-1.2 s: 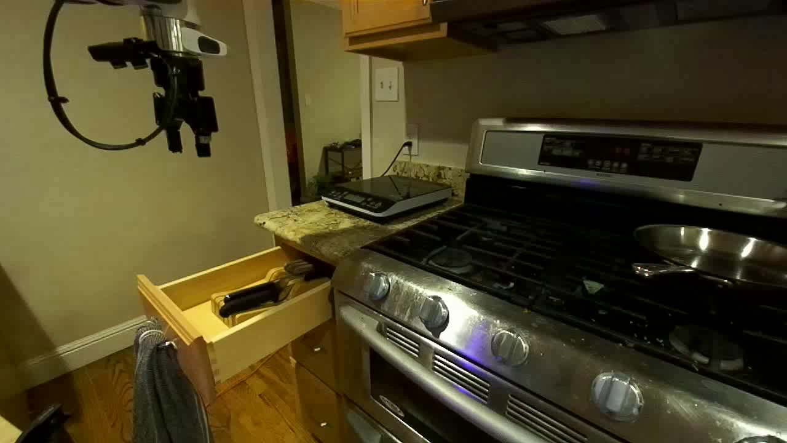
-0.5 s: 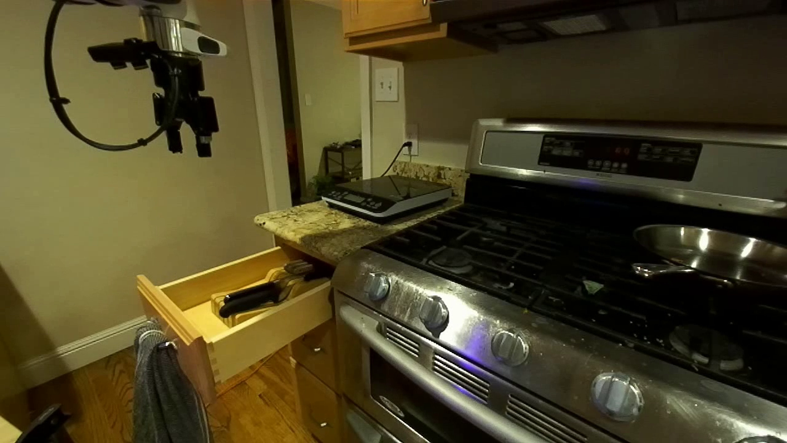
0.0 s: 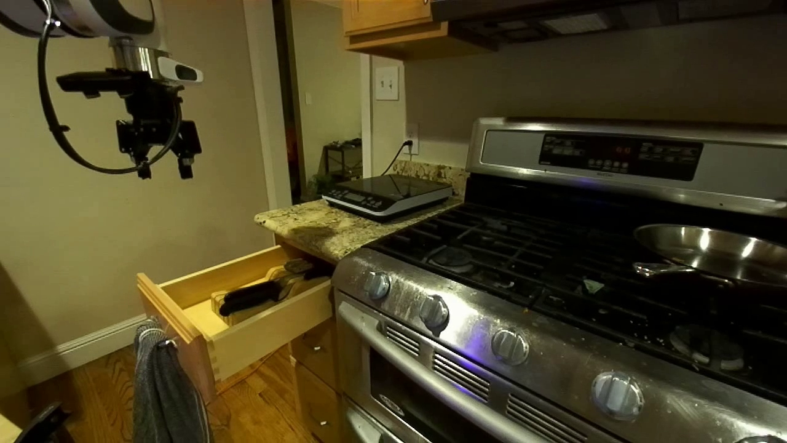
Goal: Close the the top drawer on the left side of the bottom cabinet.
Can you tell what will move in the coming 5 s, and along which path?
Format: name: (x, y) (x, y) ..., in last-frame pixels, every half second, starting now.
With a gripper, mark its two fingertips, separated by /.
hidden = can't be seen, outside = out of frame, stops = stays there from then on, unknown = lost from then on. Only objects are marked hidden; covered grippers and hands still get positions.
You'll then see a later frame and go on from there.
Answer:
wooden drawer: (240, 309) (240, 309) (240, 309) (240, 309) (240, 309) (240, 309) (245, 306) (267, 297) (292, 285) (304, 279) (307, 278)
gray towel: (168, 399) (168, 399) (168, 399) (168, 399) (168, 399) (168, 399) (171, 398) (197, 389) (226, 379) (240, 374) (242, 373)
wooden knife holder with black-handled knives: (264, 293) (264, 293) (264, 293) (264, 293) (264, 293) (264, 293) (269, 291) (288, 284) (311, 274) (322, 270) (324, 269)
black two-finger gripper: (145, 177)/(187, 177) (140, 198)/(187, 196) (135, 219)/(187, 215) (136, 251)/(190, 246) (134, 273)/(189, 266) (132, 295)/(187, 287) (144, 300)/(198, 289) (178, 294)/(225, 278) (212, 279)/(254, 260) (208, 275)/(252, 259) (213, 275)/(247, 268)

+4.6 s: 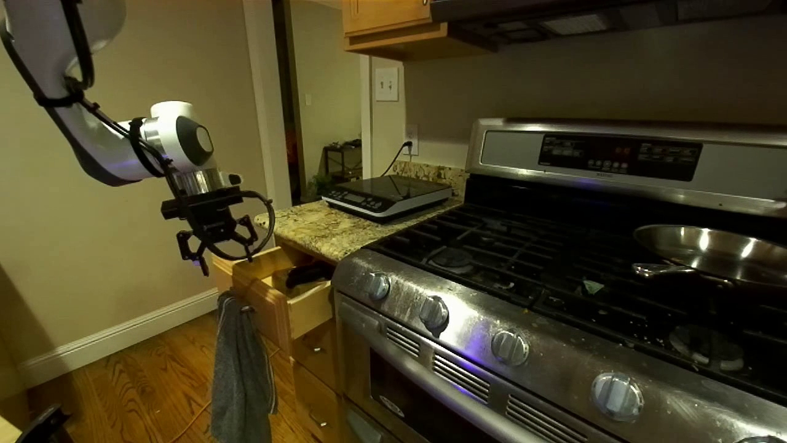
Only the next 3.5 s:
wooden drawer: (306, 278) (307, 278) (307, 278) (308, 278) (319, 273) (334, 266) (342, 262) (342, 262)
gray towel: (242, 373) (242, 373) (242, 373) (243, 373) (254, 368) (273, 361) (288, 355) (289, 353)
wooden knife holder with black-handled knives: (323, 269) (324, 269) (324, 269) (325, 269) (335, 265) (342, 262) hidden hidden
black two-finger gripper: (207, 274)/(251, 260) (215, 276)/(247, 270) (223, 277)/(242, 281) (232, 278)/(239, 290) (247, 274)/(256, 285) (269, 267)/(279, 278) (273, 264)/(286, 274) (241, 267)/(256, 276)

